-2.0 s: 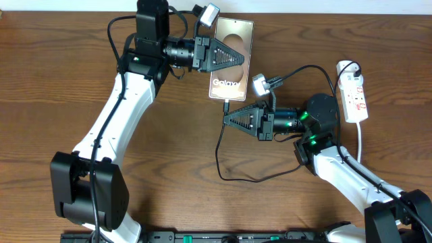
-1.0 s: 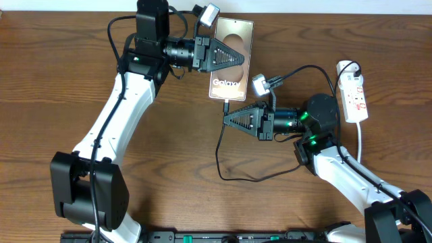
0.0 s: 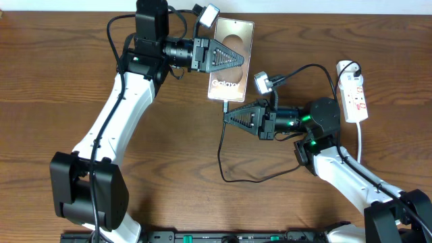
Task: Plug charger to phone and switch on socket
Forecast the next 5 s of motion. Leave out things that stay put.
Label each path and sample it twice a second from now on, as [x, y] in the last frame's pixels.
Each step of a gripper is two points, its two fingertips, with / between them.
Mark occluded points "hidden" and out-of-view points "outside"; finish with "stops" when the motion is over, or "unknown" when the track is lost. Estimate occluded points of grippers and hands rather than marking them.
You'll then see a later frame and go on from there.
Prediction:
Galaxy smartphone: [231, 60] [233, 60] [236, 60] [236, 59] [237, 58] [238, 58] [239, 59] [243, 59] [242, 58] [238, 56] [238, 59]
robot's left gripper: [242, 61]/[242, 61] [247, 64]/[248, 64] [249, 63]/[249, 63] [248, 62]/[249, 62] [249, 61]/[249, 61] [249, 62]/[249, 62] [252, 64]/[252, 64] [255, 66]/[256, 66] [255, 66]/[255, 66] [250, 63]/[250, 63] [249, 63]/[249, 63]
robot's right gripper: [225, 117]/[225, 117] [226, 114]/[226, 114] [226, 111]/[226, 111] [226, 109]/[226, 109] [228, 106]/[228, 106] [229, 106]/[229, 106] [229, 107]/[229, 107] [229, 107]/[229, 107] [229, 106]/[229, 106] [230, 103]/[230, 103] [230, 102]/[230, 102]

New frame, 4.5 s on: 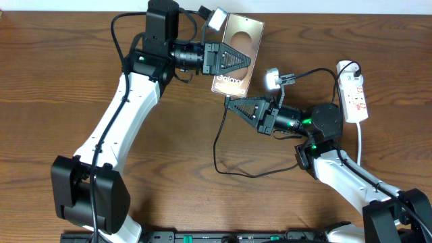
Galaxy smartphone: [238, 56] [238, 59] [239, 62] [213, 70] [182, 78] [161, 86] [148, 90] [154, 90] [162, 88] [170, 86] [173, 86]
black charger cable: [269, 173] [266, 173] [263, 173] [262, 173] [262, 173] [262, 173] [271, 178] [284, 184] [289, 187] [295, 189] [298, 190]
robot's left gripper: [250, 63]/[250, 63] [249, 63]/[249, 63] [252, 72]/[252, 72] [226, 70]/[226, 70] [170, 79]/[171, 79] [152, 92]/[154, 92] [153, 96]/[154, 95] [170, 97]/[171, 97] [181, 93]/[182, 93] stops
robot's right gripper: [230, 103]/[230, 103] [230, 102]/[230, 102] [238, 85]/[239, 81] [230, 115]/[241, 114] [231, 116]/[252, 116] [198, 109]/[221, 102] [203, 115]/[222, 108] [246, 142]/[268, 136] [254, 113]/[276, 116] [257, 110]/[268, 112] [261, 103]/[267, 105]

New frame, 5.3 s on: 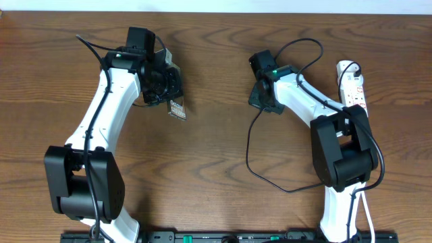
Galaxy smartphone: [173, 86] [173, 86] [181, 65] [188, 43] [210, 33] [220, 30] [227, 31] [229, 30] stops
black charger cable: [298, 190] [298, 190] [295, 184] [292, 179] [288, 174] [284, 170] [282, 168] stops
robot's left gripper: [180, 93]/[182, 93] [180, 93]/[182, 93] [180, 70]/[181, 69] [195, 42]/[196, 42] [230, 30]/[231, 30] [234, 29]/[234, 29] [240, 33]/[241, 32] [241, 29]/[241, 28] [241, 30]/[242, 30] stops
robot's right gripper: [264, 105]/[264, 106] [262, 108]/[262, 108] [251, 102]/[251, 102] [236, 102]/[236, 102] [233, 102]/[233, 102] [232, 93]/[232, 93] [231, 90]/[231, 90] stops

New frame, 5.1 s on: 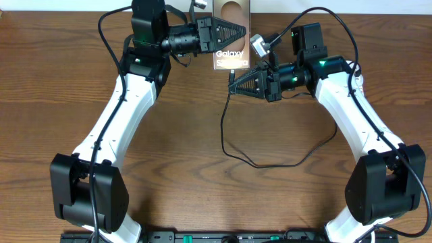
Galaxy smartphone: [232, 32] [232, 33] [234, 35] [228, 34] [213, 45] [203, 72] [204, 83] [197, 83] stops
black charger cable: [280, 166] [280, 166] [280, 166] [280, 167] [278, 167] [276, 170] [285, 181] [301, 198] [310, 216] [311, 220] [311, 220]
robot's left gripper: [244, 32]/[245, 31] [245, 34]/[245, 34] [246, 36]/[246, 36] [246, 36]/[246, 37] [218, 39]/[219, 39] [216, 81]/[217, 80] [214, 87]/[215, 86] [196, 86]/[197, 86] stops
robot's right gripper: [231, 88]/[231, 88] [231, 87]/[231, 87] [231, 86]/[231, 86] [234, 85]/[234, 85] [228, 88]/[228, 88] [213, 98]/[213, 98] [218, 97]/[218, 97] [262, 120]/[262, 120] [282, 144]/[282, 144] [278, 145]/[286, 144] [269, 143]/[283, 144]

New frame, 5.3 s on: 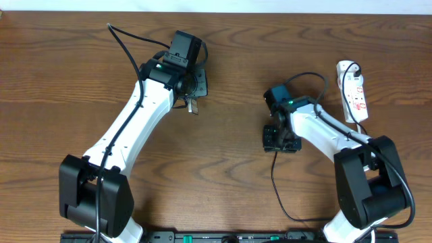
Galaxy smartphone: [194, 82] [194, 82] [192, 55] [207, 41] [227, 37] [236, 39] [241, 36] [243, 33] [246, 35] [246, 38] [247, 39]
black charger cable: [311, 220] [309, 217] [306, 204] [299, 189] [291, 176] [286, 171] [284, 168] stops
robot's left gripper: [195, 86]/[196, 86] [195, 87]/[196, 86] [197, 48]/[198, 48] [231, 46]/[232, 46] [242, 37]/[243, 36] [250, 41]/[251, 40] [254, 35]/[255, 35] [256, 32]/[257, 32] [258, 36]/[259, 36] [259, 39]/[259, 39] [259, 41]/[260, 41]
robot's right gripper: [268, 149]/[280, 150] [275, 151]/[275, 151] [250, 131]/[250, 131] [245, 120]/[245, 120] [241, 112]/[241, 112] [240, 101]/[240, 101] [240, 95]/[240, 95] [239, 98]/[239, 98] stops

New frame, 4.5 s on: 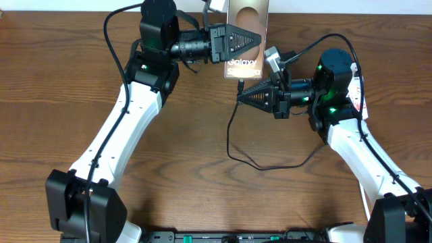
Galaxy smartphone: [246, 38] [247, 39] [242, 41] [215, 55] [210, 82] [214, 86] [215, 85] [216, 67] [217, 27] [242, 32] [250, 38]
robot's left gripper: [259, 39]/[260, 39] [259, 41]/[260, 41] [258, 36]/[259, 37] [224, 60]/[225, 60] [218, 88]/[219, 88] [217, 91]/[219, 91] [218, 92]/[219, 92] [231, 71]/[232, 71] [230, 25]/[231, 25] [256, 30]/[256, 30] [263, 39]/[263, 39]
robot's right gripper: [238, 98]/[238, 98] [239, 98]/[239, 98] [239, 98]/[239, 98] [239, 100]/[239, 100] [227, 95]/[227, 95] [222, 90]/[222, 90] [223, 87]/[223, 87] [228, 98]/[228, 98] [243, 97]/[243, 97] [244, 93]/[244, 93] [244, 92]/[244, 92]

